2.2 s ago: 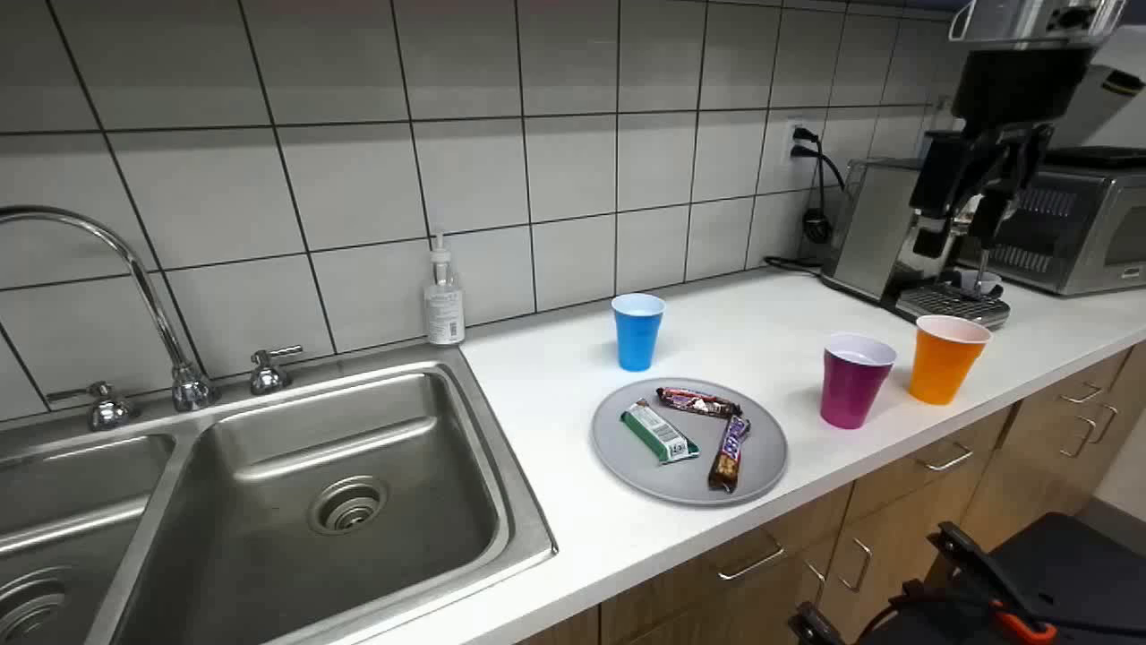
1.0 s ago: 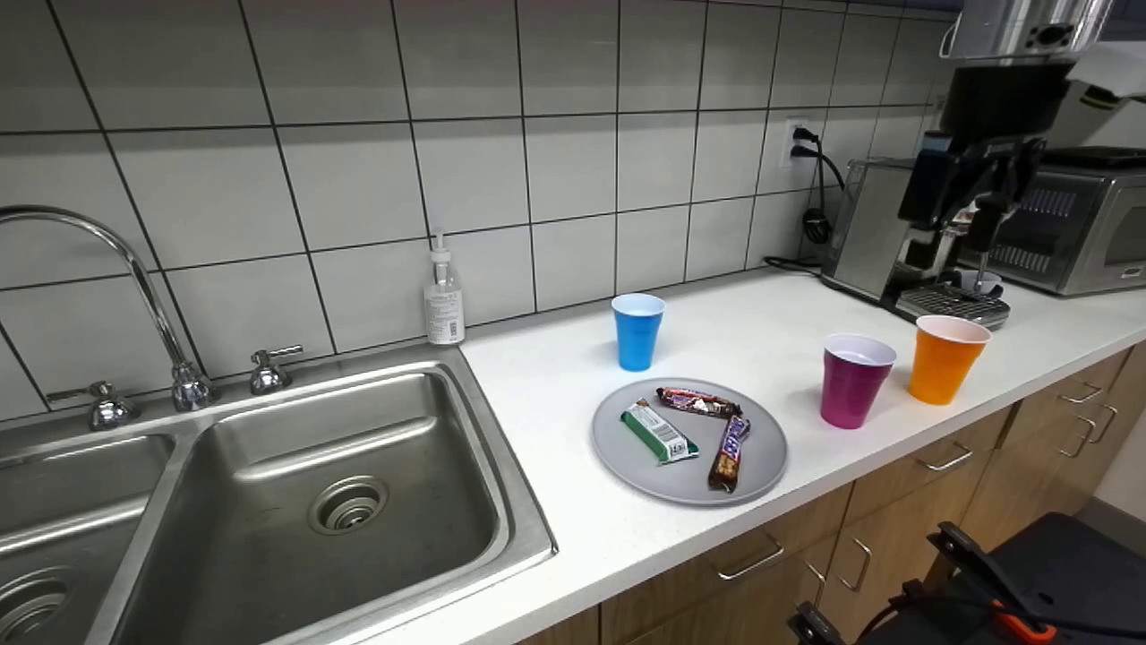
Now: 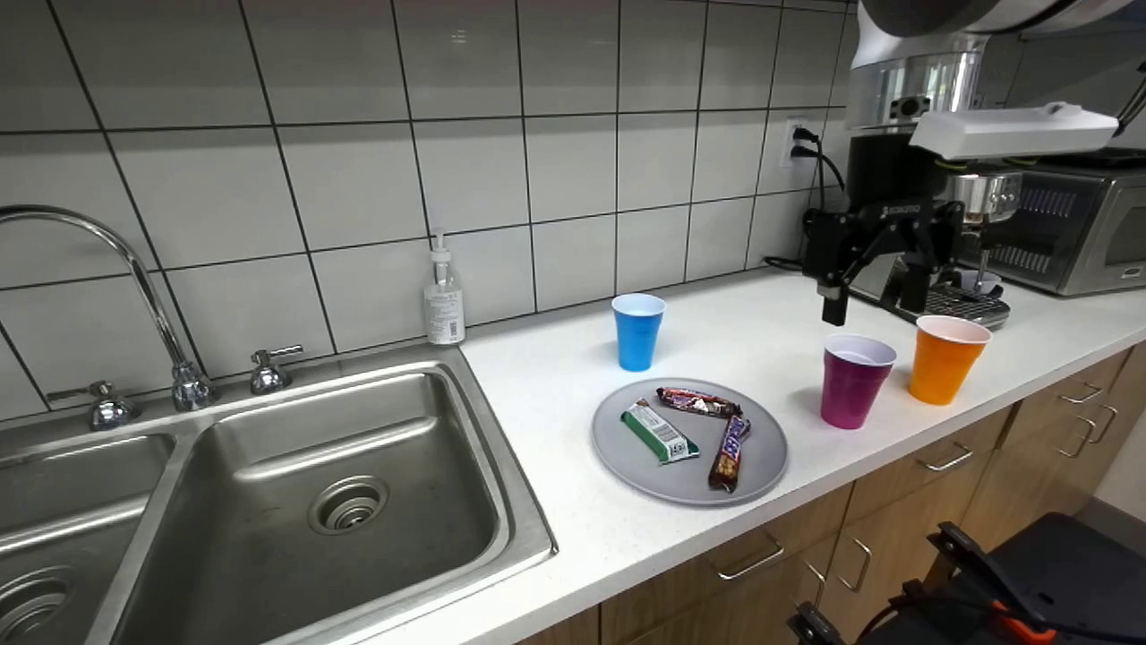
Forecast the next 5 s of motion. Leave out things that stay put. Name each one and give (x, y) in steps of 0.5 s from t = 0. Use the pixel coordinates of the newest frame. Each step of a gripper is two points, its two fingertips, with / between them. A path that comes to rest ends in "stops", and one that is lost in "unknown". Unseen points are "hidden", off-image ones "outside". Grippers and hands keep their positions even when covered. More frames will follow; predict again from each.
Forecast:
brown Snickers bar: (731, 453) (731, 453) (731, 453) (731, 453) (731, 453) (731, 453) (732, 453) (739, 453) (733, 440) (728, 403) (733, 373)
gripper: (907, 308)/(839, 322) (866, 341)/(789, 349) (846, 385)/(766, 387) (827, 405)/(749, 404) (794, 416)/(721, 413) (778, 440)/(709, 437) (773, 444)/(714, 442) (752, 449)/(732, 449) (743, 444)/(731, 444) (732, 403)/(720, 402) (738, 363)/(727, 362)

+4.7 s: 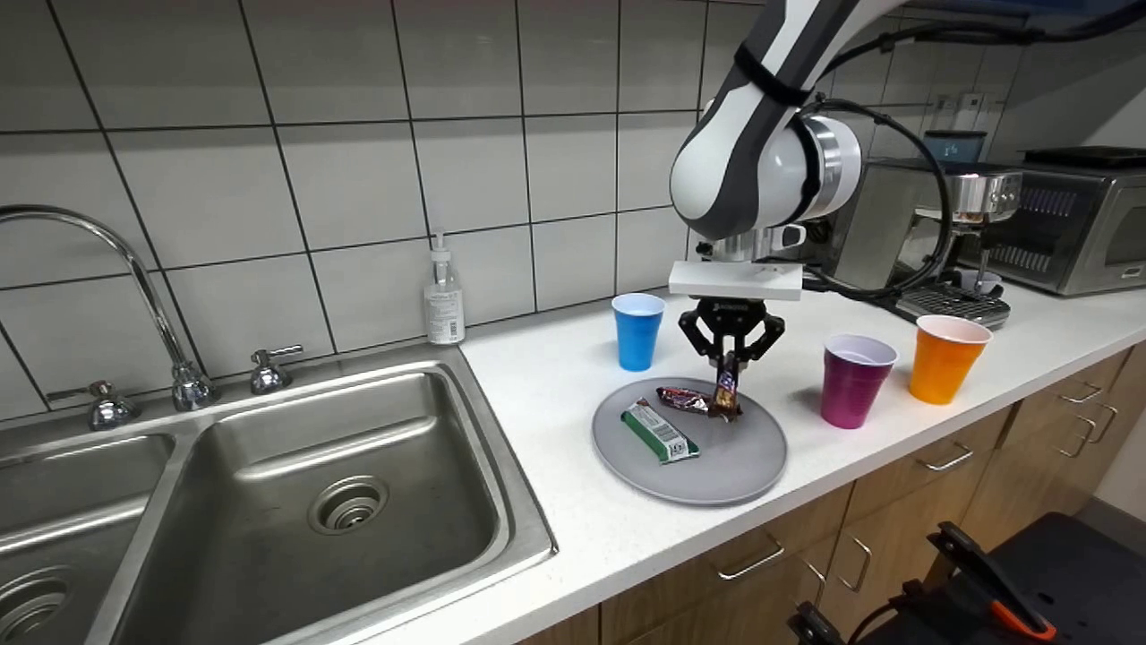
brown Snickers bar: (727, 382) (739, 366) (750, 351) (761, 339) (765, 366) stops
gripper: (733, 384)/(722, 383) (743, 348)/(732, 347) (750, 338)/(740, 337) (769, 337)/(760, 336) (790, 334)/(752, 332) (799, 324)/(742, 331) (791, 335)/(740, 353) (777, 344)/(733, 366) (778, 344)/(733, 366) (772, 344)/(728, 366) (746, 355)/(705, 378)

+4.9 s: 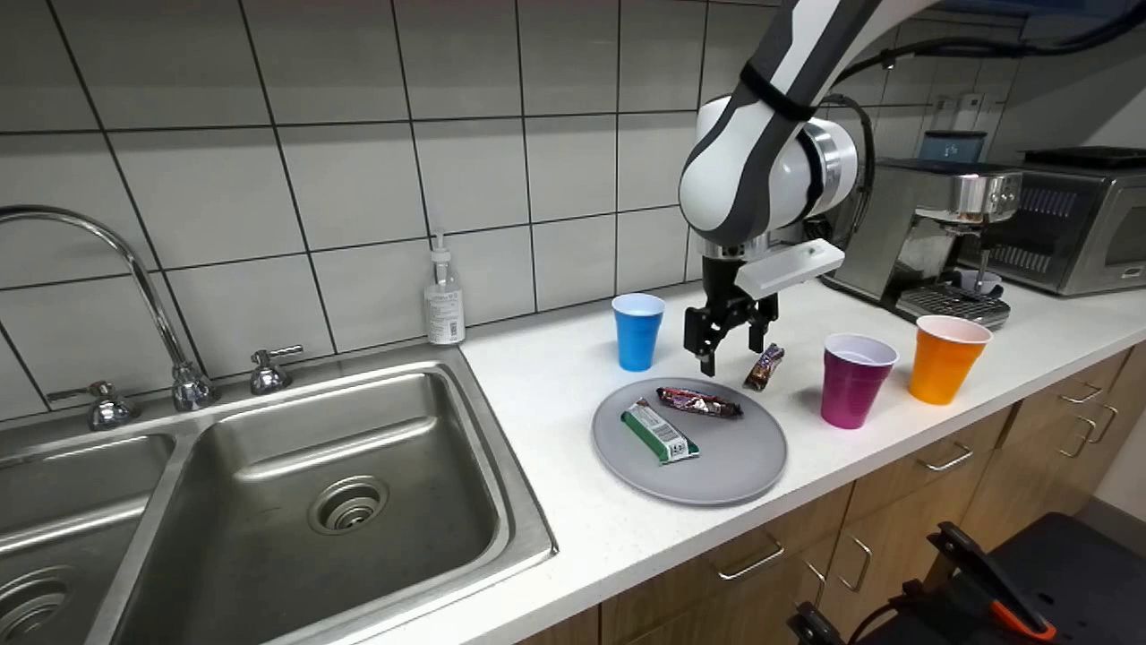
dark brown and red candy bar: (698, 403) (698, 403) (698, 403) (698, 403) (698, 403) (700, 403) (700, 401) (702, 388) (713, 360) (724, 333) (724, 336)
gripper: (752, 351)/(711, 374) (729, 362)/(692, 387) (719, 378)/(684, 403) (715, 383)/(680, 408) (707, 386)/(674, 412) (702, 395)/(680, 413) (694, 403)/(688, 408) (693, 387)/(686, 391) (706, 355)/(699, 358) (723, 335)/(715, 337) (725, 337)/(717, 338)

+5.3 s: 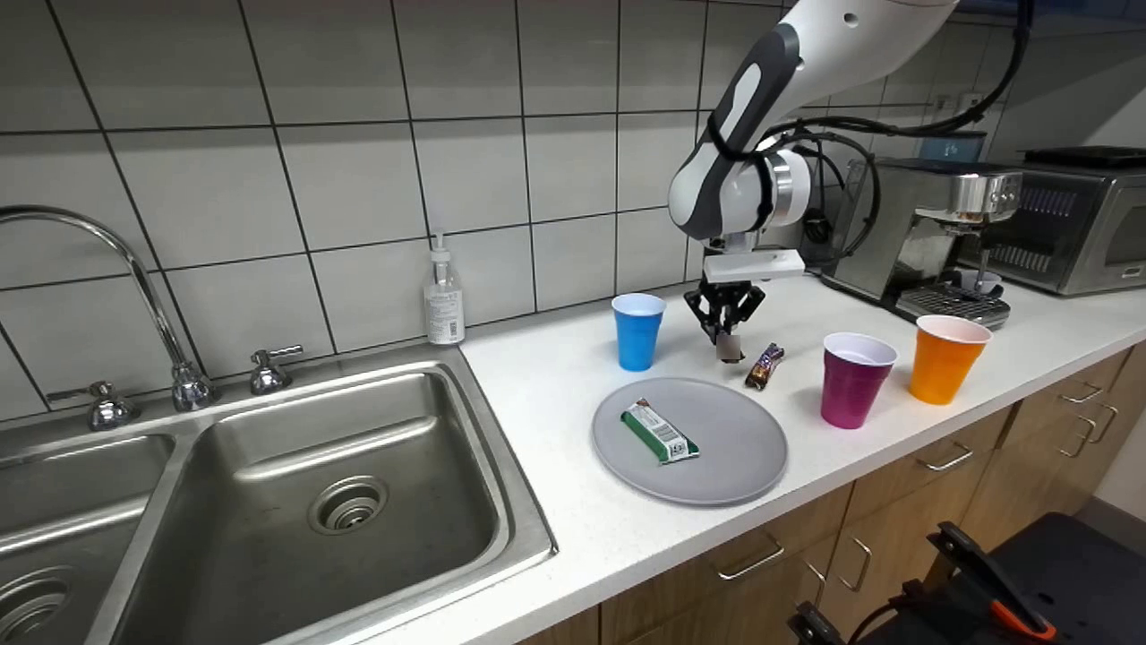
gripper: (725, 342)/(716, 343) (728, 351)/(718, 352) (732, 342)/(707, 345) (739, 330)/(691, 336) (746, 331)/(698, 337) (747, 337)/(698, 346) (743, 347)/(695, 360) (719, 367)/(671, 384) (703, 381)/(657, 402) (697, 398)/(650, 419) (683, 407)/(636, 430)

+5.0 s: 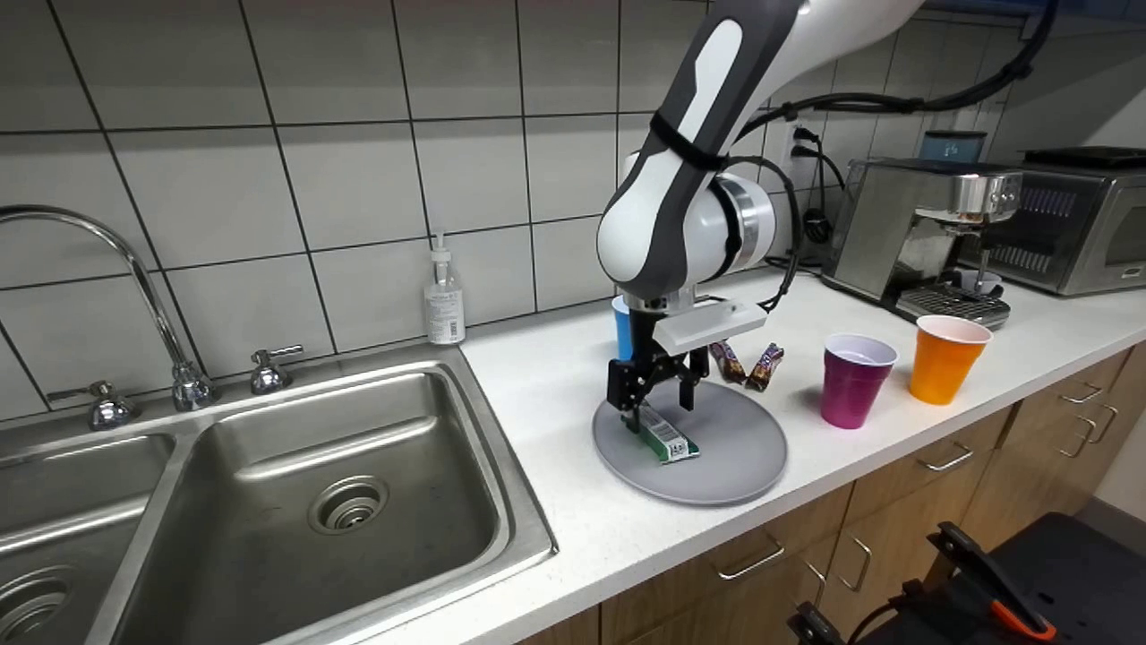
green and white snack bar: (659, 432) (659, 432) (659, 432) (663, 428) (667, 423) (640, 408) (609, 391) (574, 396) (555, 416) stops
gripper: (683, 407)/(636, 430) (682, 410)/(636, 432) (686, 411)/(641, 433) (678, 422)/(657, 433) (675, 419)/(656, 429) (656, 395)/(636, 404) (618, 386)/(597, 394) (581, 390)/(559, 399) (563, 408)/(541, 417) (567, 411)/(538, 421) (593, 389)/(541, 406)

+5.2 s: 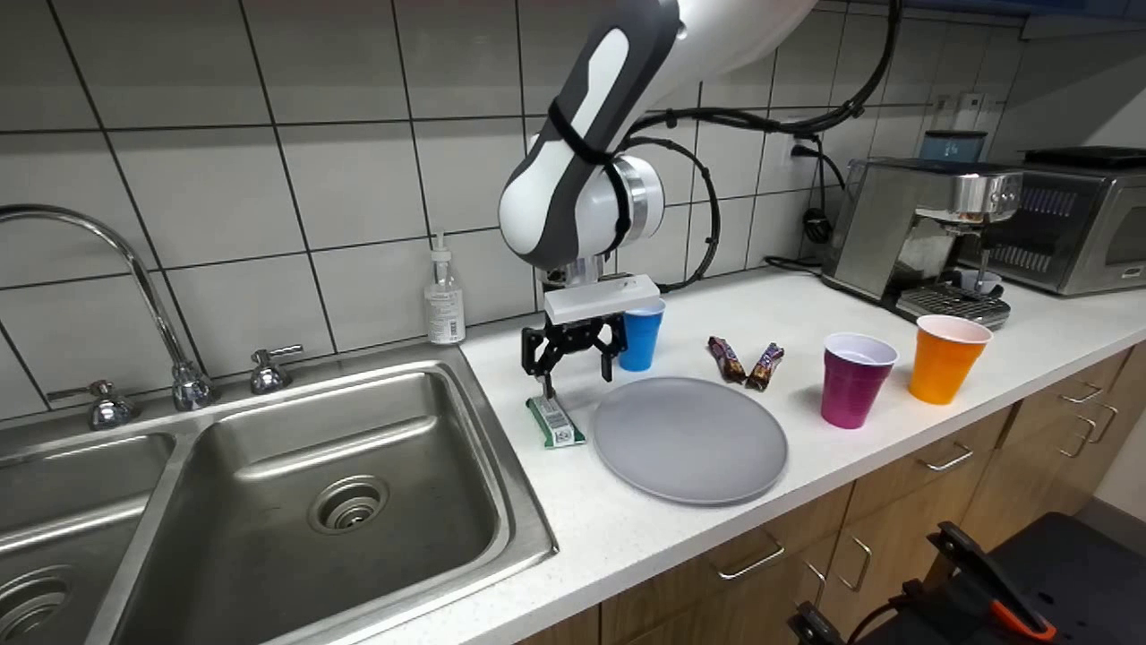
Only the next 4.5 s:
blue plastic cup: (638, 331) (638, 331) (638, 331) (638, 331) (638, 331) (638, 331) (636, 330) (636, 328) (639, 319) (645, 306)
gripper: (604, 379)/(551, 395) (621, 345)/(571, 360) (623, 324)/(574, 337) (621, 308)/(573, 320) (630, 305)/(584, 315) (628, 312)/(590, 321) (618, 321)/(607, 324) (616, 320)/(614, 320) (616, 312)/(614, 313) (626, 298)/(625, 299)

